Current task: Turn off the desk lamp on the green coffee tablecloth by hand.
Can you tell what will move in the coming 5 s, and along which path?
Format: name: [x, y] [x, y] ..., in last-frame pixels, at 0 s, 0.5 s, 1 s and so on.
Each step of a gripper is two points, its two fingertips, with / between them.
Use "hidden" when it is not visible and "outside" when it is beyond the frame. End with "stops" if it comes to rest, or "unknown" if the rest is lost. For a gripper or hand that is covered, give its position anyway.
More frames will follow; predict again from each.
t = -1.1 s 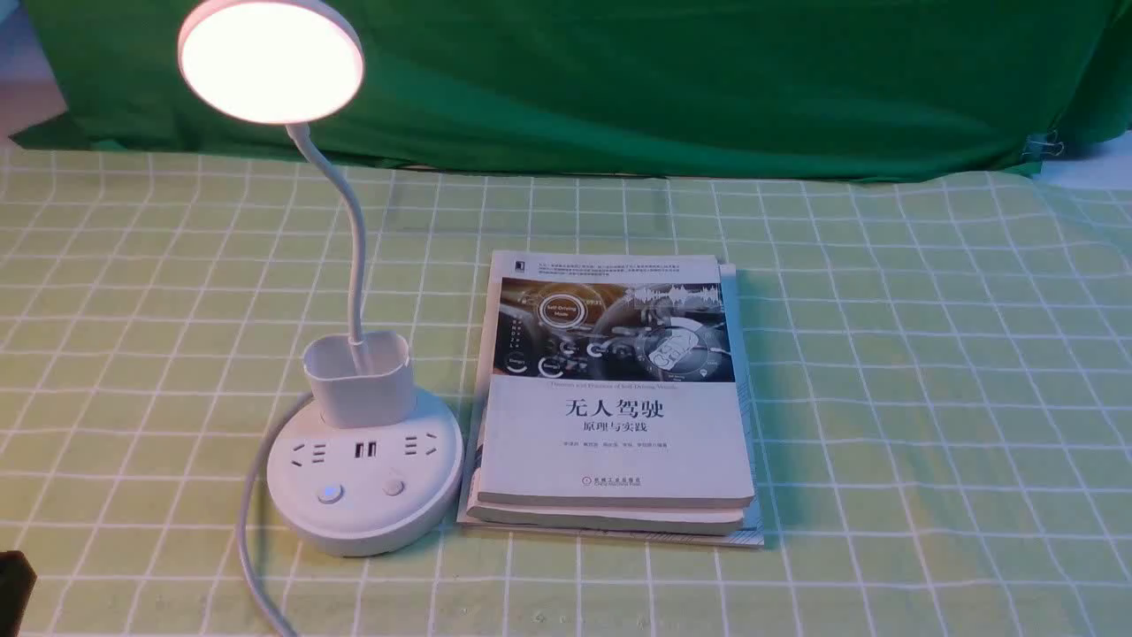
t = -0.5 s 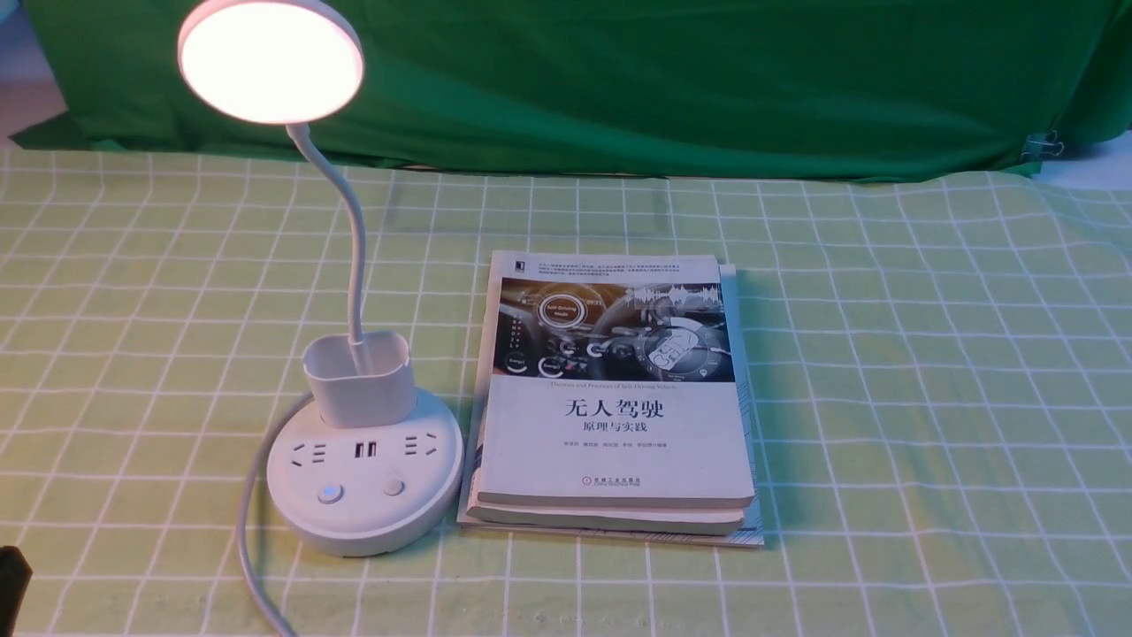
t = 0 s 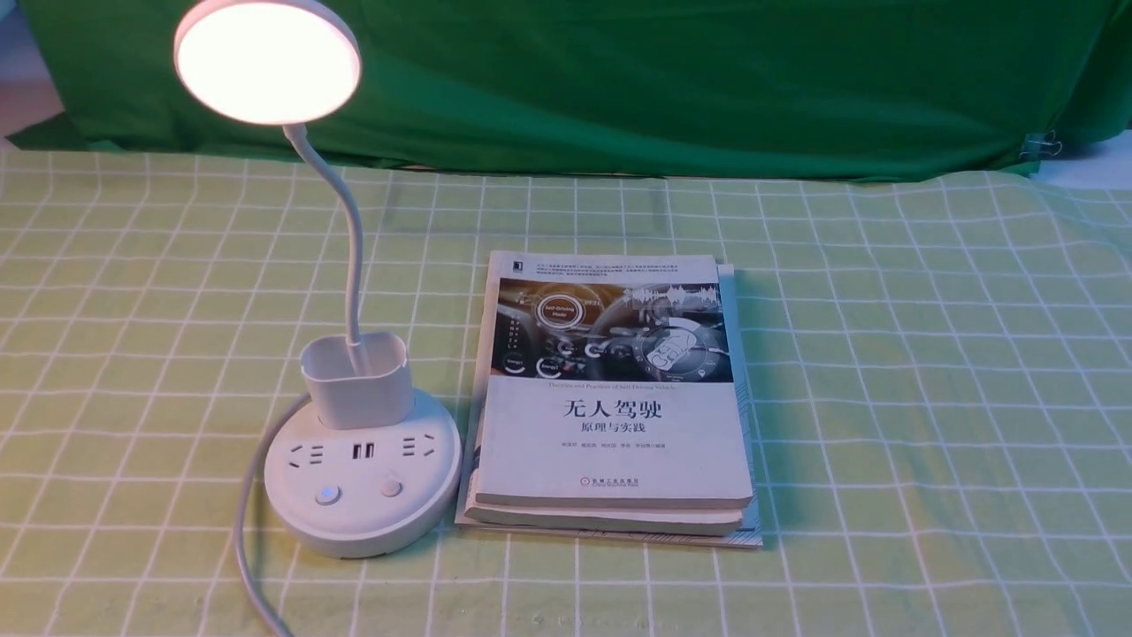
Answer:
robot's left gripper: outside [108, 478]/[108, 478] [367, 524]/[367, 524] [396, 482]/[396, 483] [402, 494]/[402, 494] [396, 471]/[396, 471] [399, 487]/[399, 487] [398, 483]/[398, 483] [388, 487]/[388, 487] [281, 459]/[281, 459] [205, 469]/[206, 469]

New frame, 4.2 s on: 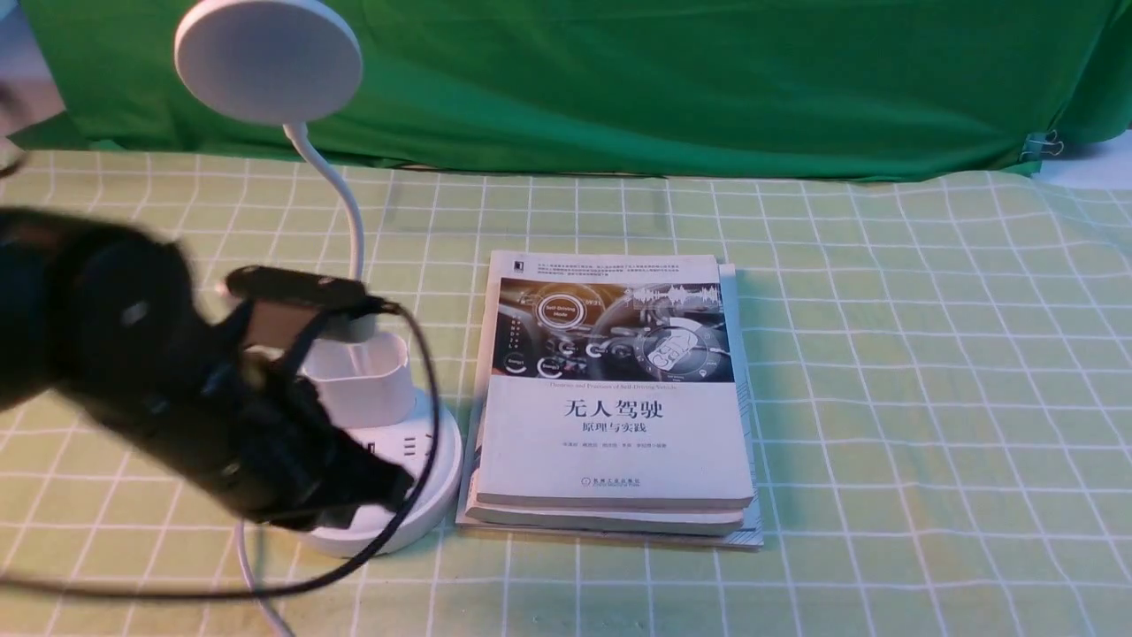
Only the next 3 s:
robot's left gripper: [344, 513]/[344, 513] [222, 454]/[223, 454] [198, 463]/[198, 463] outside outside stops

